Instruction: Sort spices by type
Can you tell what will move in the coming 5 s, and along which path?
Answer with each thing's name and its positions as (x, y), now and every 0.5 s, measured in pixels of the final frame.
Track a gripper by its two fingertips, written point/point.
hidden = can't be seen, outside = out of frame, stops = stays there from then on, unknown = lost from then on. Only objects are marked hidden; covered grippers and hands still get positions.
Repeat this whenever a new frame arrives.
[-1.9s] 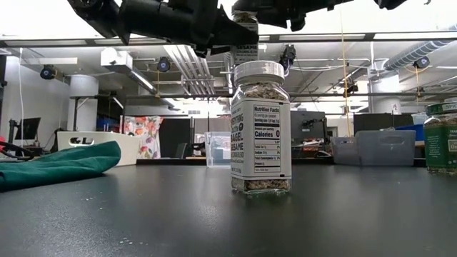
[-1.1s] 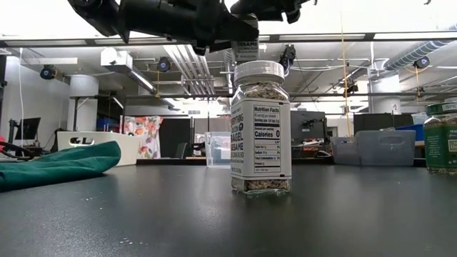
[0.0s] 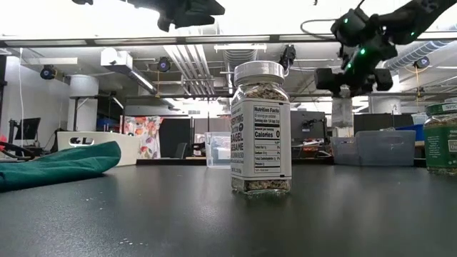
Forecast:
white-capped bagel seasoning jar: (343, 111) (351, 131) (353, 143) stops
left gripper: (224, 11)/(214, 21) (224, 18)/(214, 26) (222, 24)/(211, 31) (222, 25)/(211, 31) (222, 25)/(211, 31) (222, 25)/(211, 32) (222, 26)/(211, 32) stops
right gripper: (337, 94)/(352, 94) (343, 112)/(359, 112) (345, 126)/(361, 126) (345, 128)/(362, 128) (343, 126)/(363, 125) (341, 119)/(356, 118) (333, 117)/(342, 118) (342, 128)/(344, 128) (355, 128)/(357, 128) (358, 126)/(361, 126) (354, 124)/(356, 124)

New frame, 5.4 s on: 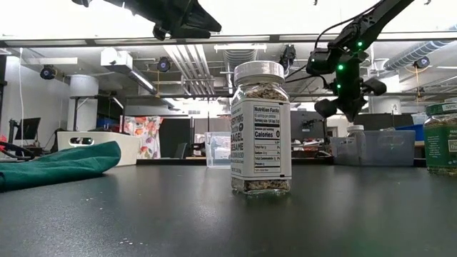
left gripper: (221, 29)/(210, 36) (221, 29)/(210, 36) (221, 29)/(210, 36) (221, 29)/(210, 36) (221, 31)/(211, 37) (223, 34)/(212, 41) (213, 51)/(204, 58) (203, 45)/(199, 55) (197, 41)/(196, 54) outside outside
right gripper: (350, 122)/(352, 122) (348, 126)/(350, 126) (352, 124)/(354, 124) (359, 128)/(361, 128) (359, 131)/(361, 131) (359, 128)/(362, 128) (323, 108)/(326, 108) (337, 100)/(340, 101) (340, 94)/(344, 95) (328, 90)/(332, 92) (317, 86)/(320, 88)

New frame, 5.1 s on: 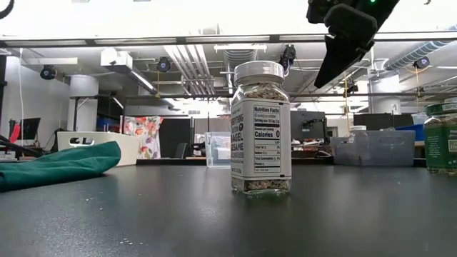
clear packet of brown spice: hidden hidden hidden hidden hidden hidden hidden hidden (63, 67) (123, 85) (117, 99)
left gripper: outside outside outside outside outside outside outside outside outside (138, 81)/(135, 80) (129, 97)/(127, 96)
right gripper: (314, 85)/(318, 88) (312, 84)/(316, 87) (308, 82)/(313, 85) (306, 80)/(310, 84) (306, 81)/(311, 84) (305, 80)/(310, 85) (302, 78)/(307, 82) (301, 77)/(305, 81) (299, 76)/(304, 80) (295, 73)/(299, 77) (292, 70)/(296, 75)

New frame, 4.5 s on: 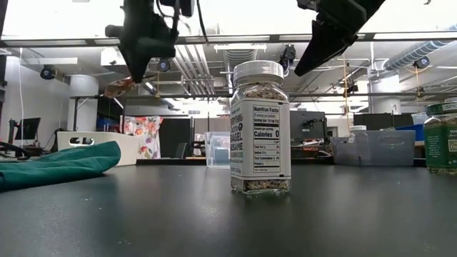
clear packet of brown spice: (124, 86) (116, 100) (108, 116) (102, 131) (98, 139) (96, 144) hidden hidden hidden hidden hidden
left gripper: (139, 83)/(136, 82) (129, 98)/(126, 97) (121, 116)/(118, 115) (115, 130)/(112, 129) (111, 138)/(108, 137) (109, 144)/(107, 143) (110, 145)/(106, 144) (116, 146)/(104, 144) (113, 140)/(104, 137) (135, 115)/(128, 114) (160, 88)/(155, 88)
right gripper: (294, 72)/(298, 76) (292, 70)/(296, 75) (290, 69)/(294, 73) (288, 68)/(293, 72) (288, 68)/(293, 72) (288, 68)/(293, 72) (288, 68)/(293, 72) (288, 68)/(293, 72) (288, 68)/(293, 72) (296, 64)/(300, 72) (304, 60)/(307, 73)

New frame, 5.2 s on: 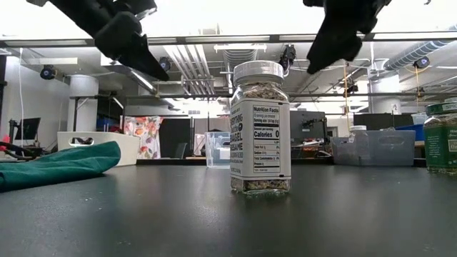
white-capped bagel seasoning jar: (261, 128) (261, 128) (261, 128) (260, 129) (257, 130) (258, 129) (287, 51) (288, 32) (279, 41) (276, 42) (268, 54)
left gripper: (169, 79)/(164, 80) (173, 75)/(168, 77) (178, 71)/(172, 74) (183, 67)/(177, 70) (186, 61)/(181, 64) (193, 36)/(190, 42) (211, 17)/(223, 35) (239, 13)/(255, 37) (257, 29)/(267, 51) (269, 53)/(269, 71) (269, 74)/(262, 82)
right gripper: (307, 59)/(309, 73) (288, 59)/(296, 74) (268, 60)/(283, 75) (252, 63)/(272, 78) (247, 77)/(268, 87) (251, 84)/(263, 80) (288, 19)/(296, 23) (302, 4)/(282, 3) (296, 6)/(264, 4) (286, 3)/(258, 4) (277, 11)/(265, 9)

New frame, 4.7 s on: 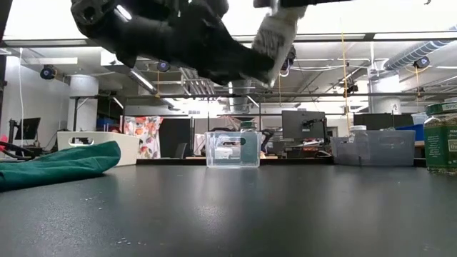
white-capped bagel seasoning jar: (274, 43) (264, 61) (268, 56) (270, 51) (284, 59) (300, 69) (326, 88) (356, 112) (364, 137) (364, 143) (363, 143)
left gripper: (274, 63)/(269, 79) (266, 81)/(258, 84) (270, 76)/(261, 82) (272, 71)/(264, 83) (270, 75)/(263, 84) (268, 80)/(262, 85) (261, 85)/(257, 88) (252, 91)/(248, 94) (247, 89)/(243, 91) (243, 40)/(236, 47) (211, 15)/(206, 26)
right gripper: (281, 2)/(255, 4) (274, 18)/(272, 12) (276, 26)/(283, 24) (276, 28)/(281, 24) (286, 39)/(293, 33) (299, 52)/(308, 45) (319, 73)/(333, 66) (346, 99)/(364, 93) (353, 124)/(371, 119) (352, 131)/(371, 127) (351, 131)/(372, 128)

